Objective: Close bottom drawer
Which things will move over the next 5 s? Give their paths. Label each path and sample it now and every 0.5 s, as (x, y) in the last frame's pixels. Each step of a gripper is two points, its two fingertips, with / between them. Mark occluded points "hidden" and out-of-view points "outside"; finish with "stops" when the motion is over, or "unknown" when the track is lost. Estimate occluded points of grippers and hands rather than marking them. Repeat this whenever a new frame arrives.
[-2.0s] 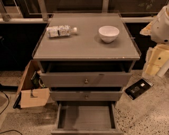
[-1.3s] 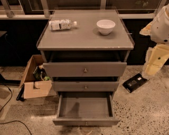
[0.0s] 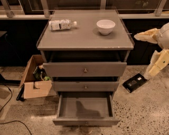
robot gripper with yellow fingers: (134, 37)/(145, 78) (130, 40)/(142, 80) (129, 42)/(140, 83) (132, 48)/(137, 91) (134, 56)/(134, 100) (135, 57)/(134, 101) (132, 64)/(131, 97) (127, 73)/(126, 91) (123, 83)/(122, 86) (122, 84)/(121, 86) (119, 89)/(119, 91)

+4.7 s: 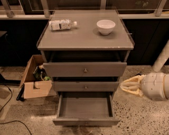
robot gripper with yellow fingers: (121, 84)/(120, 87) (118, 91)/(118, 93) (117, 97)/(116, 99) (116, 101)/(116, 103) (117, 105)/(116, 107) (116, 107)/(116, 109) (115, 108)/(115, 110) (114, 110)/(113, 112) (113, 113)/(113, 115) (112, 116)/(112, 118) (111, 119)/(111, 121)

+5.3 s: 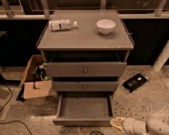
gray wooden drawer with knob: (86, 108) (86, 108) (86, 108) (86, 108) (86, 108) (86, 108) (86, 108) (86, 108) (86, 106) (86, 103) (86, 99)
robot gripper with yellow fingers: (110, 121)/(110, 123) (110, 124)/(110, 126) (110, 128)/(110, 129) (110, 129)/(109, 131) (109, 129)/(109, 131) (109, 128)/(108, 130) (108, 126)/(107, 128) (107, 124)/(107, 126) (106, 121)/(106, 122) (105, 117)/(105, 118) (105, 113)/(104, 114)

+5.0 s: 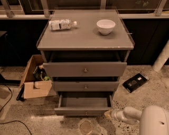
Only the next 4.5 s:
gray wooden drawer with knob: (86, 99) (86, 97) (86, 95) (86, 93) (86, 92) (86, 90) (86, 90) stops
robot gripper with yellow fingers: (105, 113)/(104, 114) (104, 111)/(104, 112) (104, 109)/(104, 111) (103, 107)/(103, 109) (102, 105)/(102, 106) (102, 102)/(102, 103) (102, 102)/(102, 104) (102, 103)/(102, 104) (103, 101)/(99, 106) (105, 100)/(97, 109)

